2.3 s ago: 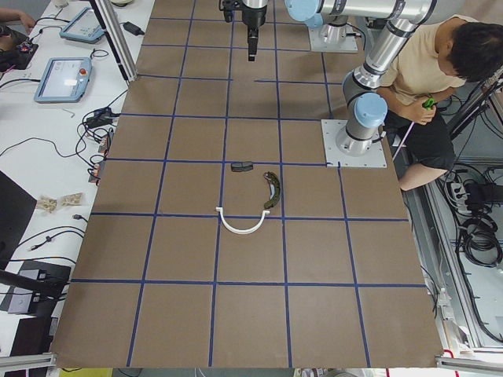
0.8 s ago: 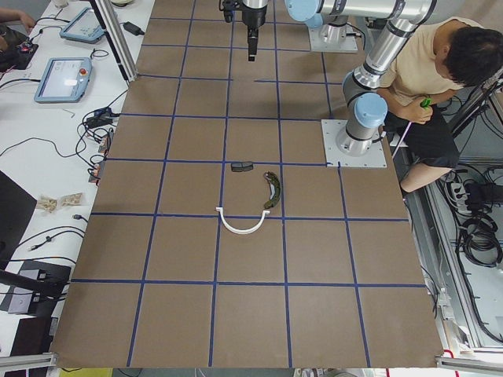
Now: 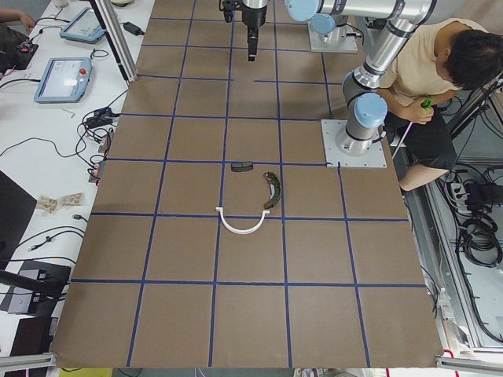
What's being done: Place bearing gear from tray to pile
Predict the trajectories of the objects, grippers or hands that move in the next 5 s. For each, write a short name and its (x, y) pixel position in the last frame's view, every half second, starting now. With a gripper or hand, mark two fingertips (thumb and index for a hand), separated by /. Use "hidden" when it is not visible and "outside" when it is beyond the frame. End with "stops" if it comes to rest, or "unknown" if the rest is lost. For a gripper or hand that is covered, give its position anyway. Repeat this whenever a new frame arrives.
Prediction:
small black bearing gear: hidden hidden hidden (232, 64) (231, 71) (231, 79) stops
white rod with green handle: (410, 126) (411, 126) (412, 126) (413, 126) (413, 126) (413, 127) (414, 128) (414, 128) (414, 129) (413, 133) (411, 139)
hand of person in yellow shirt on the left: (425, 100)/(433, 110) (427, 99)/(435, 109) (429, 99)/(436, 109) (431, 99)/(438, 108) (430, 101)/(437, 111) (430, 102)/(437, 113) (431, 101)/(436, 111) (432, 97)/(435, 106) (434, 93)/(435, 101) (433, 95)/(435, 103) (433, 99)/(435, 107)
robot's left gripper: (251, 61)/(251, 45) (251, 61)/(251, 45) (251, 61)/(251, 45) (251, 61)/(251, 45) (251, 62)/(251, 45) (251, 62)/(251, 45) (248, 59)/(249, 43) (241, 60)/(242, 46) (240, 66)/(241, 53) (234, 76)/(235, 64) (229, 80)/(229, 68)
robot's right gripper: outside (237, 18)/(234, 16) (237, 41)/(235, 40) (233, 65)/(233, 63) (234, 79)/(234, 77) (231, 74)/(231, 67) (231, 29)/(228, 20) outside outside outside outside

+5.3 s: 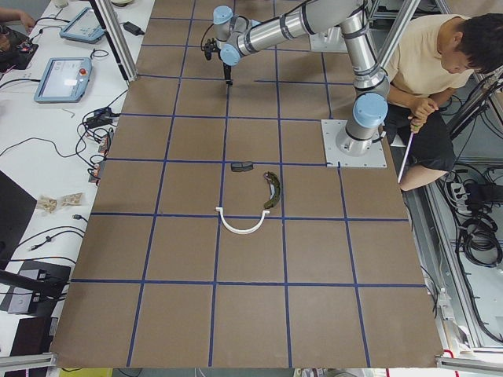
small black bearing gear: (230, 82) (229, 84) (228, 84) (226, 84) (224, 108) (222, 142) (219, 175) (226, 180) (230, 183) stops
white rod with green handle: (409, 143) (406, 142) (405, 142) (406, 144) (406, 145) (404, 145) (403, 146) (405, 158) (416, 157) (446, 130) (477, 103)
hand of person in yellow shirt on the left: (432, 102)/(435, 109) (429, 104)/(432, 111) (429, 104)/(431, 112) (429, 104)/(431, 112) (428, 105)/(430, 113) (428, 107)/(429, 115) (427, 108)/(428, 116) (412, 114)/(410, 123) (410, 115)/(406, 124) (433, 105)/(431, 113) (456, 96)/(457, 103)
hand of person in yellow shirt on the right: (413, 119)/(413, 130) (410, 120)/(409, 132) (409, 121)/(407, 132) (409, 122)/(408, 133) (408, 123)/(407, 134) (408, 124)/(406, 135) (407, 126)/(406, 136) (404, 124)/(401, 134) (410, 109)/(408, 117) (436, 67)/(437, 70) (461, 26)/(466, 23)
robot's left gripper: (229, 84)/(228, 71) (229, 89)/(228, 77) (229, 88)/(228, 85) (227, 86)/(227, 83) (222, 98)/(222, 95) (216, 141)/(217, 137) (223, 176)/(224, 172) (230, 186)/(234, 175) (224, 178)/(231, 160) (220, 137)/(225, 121) (225, 99)/(228, 85)
robot's right gripper: outside outside outside outside (248, 25)/(249, 22) (242, 63)/(243, 61) (243, 78)/(243, 75) (232, 64)/(235, 56) (224, 11)/(228, 1) outside outside

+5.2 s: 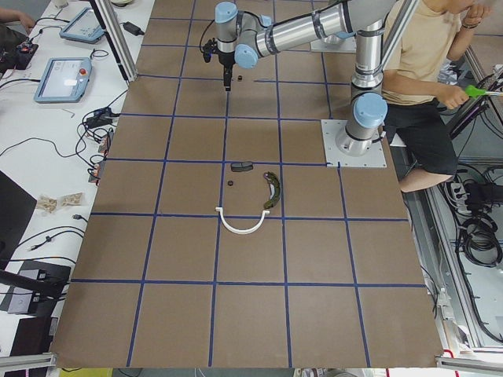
small black bearing gear: (240, 78) (240, 78) (240, 78) (240, 78) (240, 78) (239, 78) (236, 80) (231, 83) (226, 86) (223, 102) (222, 139)
white rod with green handle: (489, 93) hidden hidden hidden hidden hidden hidden hidden (501, 106) hidden hidden
hand of person in yellow shirt on the left: (465, 92)/(467, 99) outside outside outside (501, 104)/(501, 116) (501, 108)/(500, 120) (501, 109)/(499, 121) (500, 110)/(499, 120) (500, 110)/(500, 119) (501, 108)/(501, 117) outside
hand of person in yellow shirt on the right: (472, 9)/(478, 5) (483, 8)/(491, 12) outside outside outside outside outside outside outside outside outside
robot's left gripper: (229, 90)/(230, 77) (238, 82)/(237, 69) (243, 80)/(241, 67) (246, 81)/(243, 69) (239, 80)/(237, 70) (239, 81)/(238, 71) (239, 80)/(238, 73) (238, 78)/(237, 75) (228, 84)/(228, 81) (223, 101)/(224, 97) (221, 138)/(223, 134)

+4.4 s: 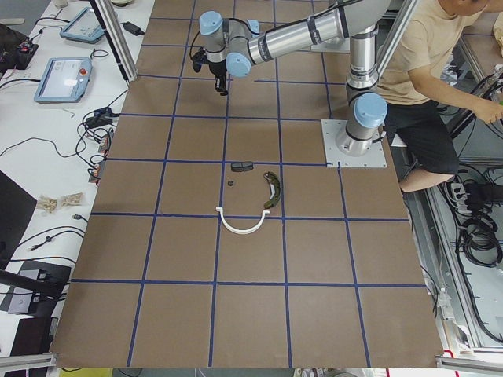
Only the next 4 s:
small black bearing gear: (223, 93) (222, 130) (221, 167) (223, 188) (228, 194) (233, 200) stops
robot's left gripper: (223, 95)/(224, 92) (221, 127)/(223, 122) (222, 172)/(224, 167) (227, 196)/(229, 191) (230, 201)/(233, 193) (228, 184)/(234, 165) (227, 138)/(231, 121) (236, 82)/(237, 66) (244, 53)/(245, 37)

